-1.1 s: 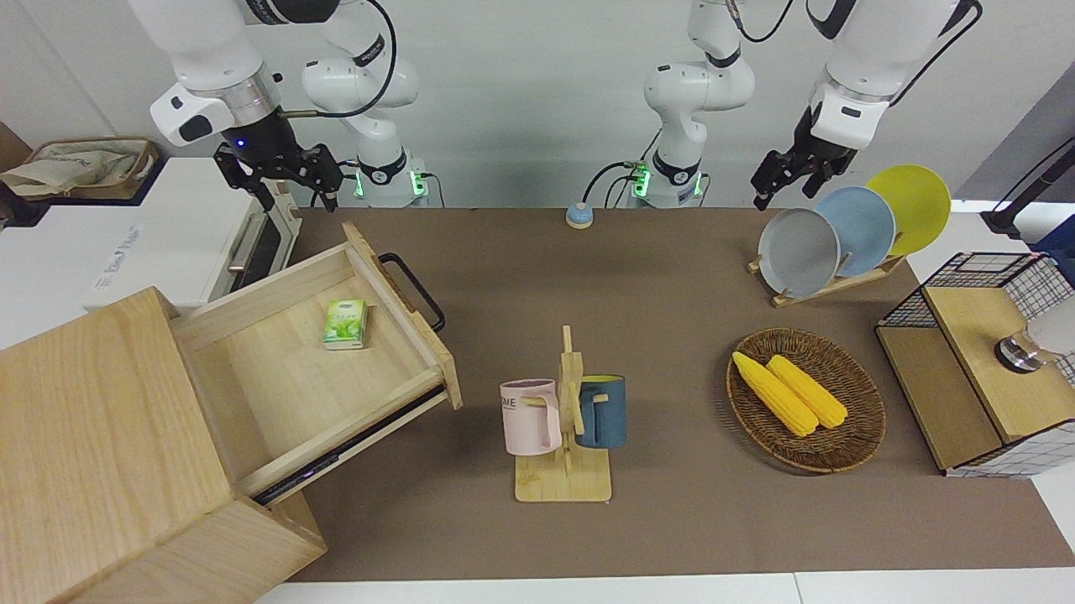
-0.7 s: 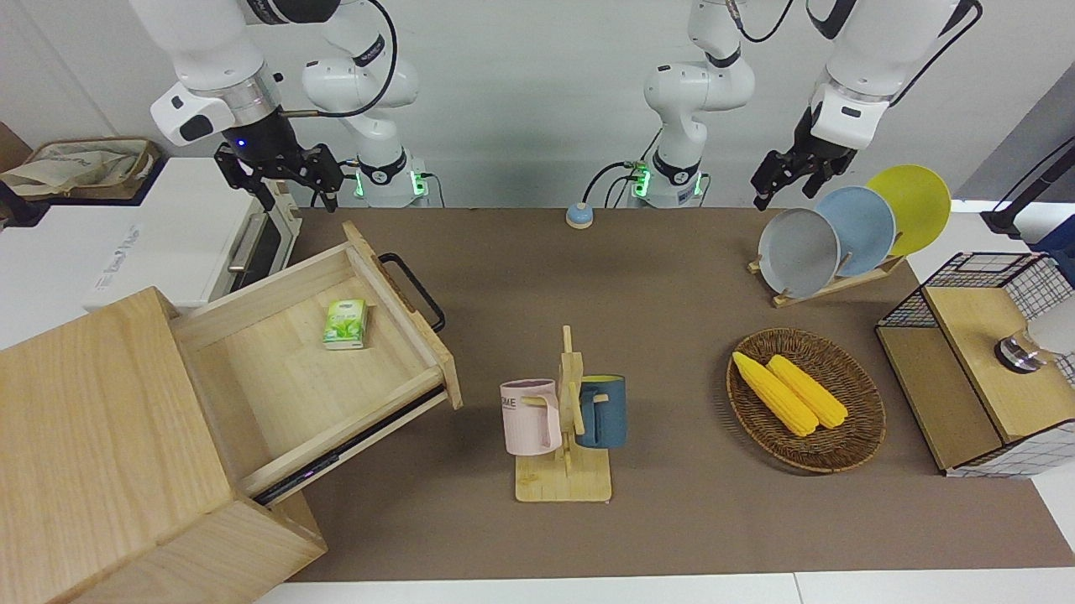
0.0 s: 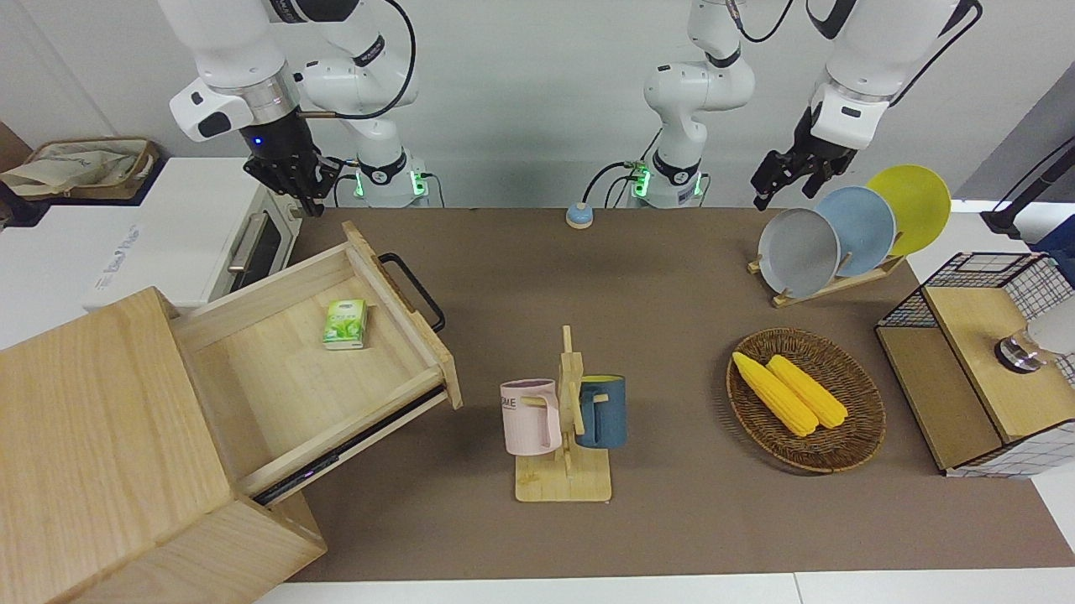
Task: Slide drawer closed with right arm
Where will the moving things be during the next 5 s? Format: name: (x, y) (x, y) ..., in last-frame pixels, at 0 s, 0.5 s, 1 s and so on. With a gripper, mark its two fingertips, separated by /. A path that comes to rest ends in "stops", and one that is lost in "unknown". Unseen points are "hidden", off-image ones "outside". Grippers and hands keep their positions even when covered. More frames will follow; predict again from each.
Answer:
wooden drawer with black handle: (309, 361) (309, 361) (309, 361) (309, 361) (309, 361) (309, 361) (309, 361) (309, 361) (308, 362) (295, 369) (244, 394)
small green box: (346, 324) (346, 324) (346, 324) (346, 324) (346, 324) (346, 324) (346, 324) (346, 324) (344, 325) (332, 332) (280, 356)
robot's right gripper: (313, 213)/(319, 214) (339, 207)/(339, 207) (393, 191)/(393, 191) (442, 182)/(443, 182) (481, 213)/(482, 214) (468, 241)/(469, 241) (467, 278)/(467, 278) (446, 294)/(446, 295) (434, 303)/(435, 304) (412, 315)/(413, 315) (369, 329)/(369, 330)

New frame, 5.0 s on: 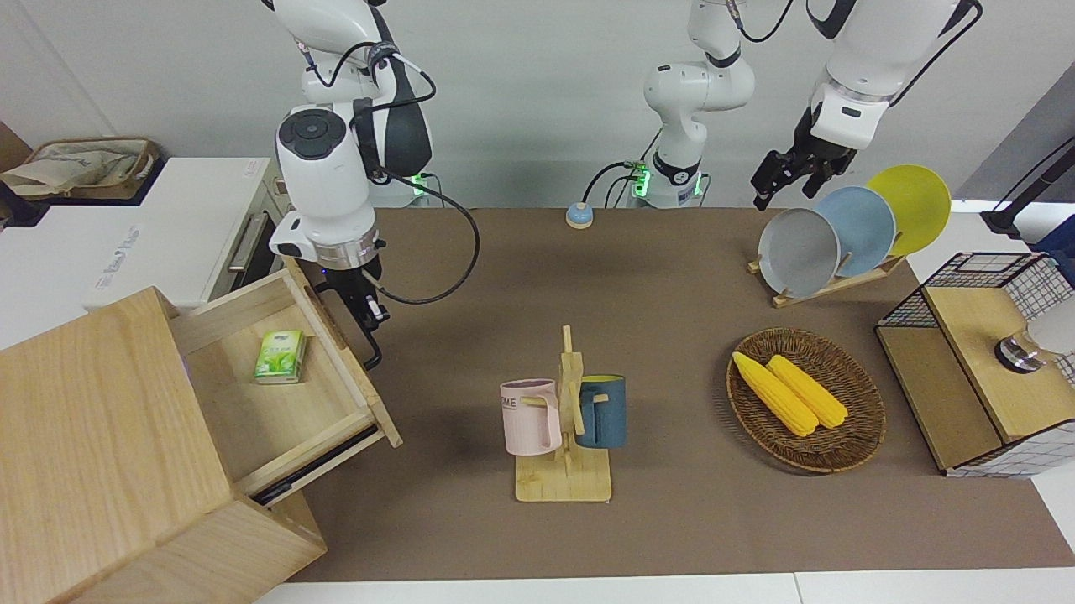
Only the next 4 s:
wooden drawer with black handle: (244, 394) (196, 421) (145, 449) (130, 458) stops
small green box: (280, 356) (233, 381) hidden hidden hidden hidden hidden hidden hidden
robot's right gripper: (369, 329)/(369, 330) (326, 341)/(326, 342) (260, 356)/(261, 356) (244, 358)/(245, 359) (269, 357)/(269, 358) (316, 305)/(336, 315) (278, 240)/(336, 244) (270, 211)/(330, 209) (280, 211)/(340, 208)

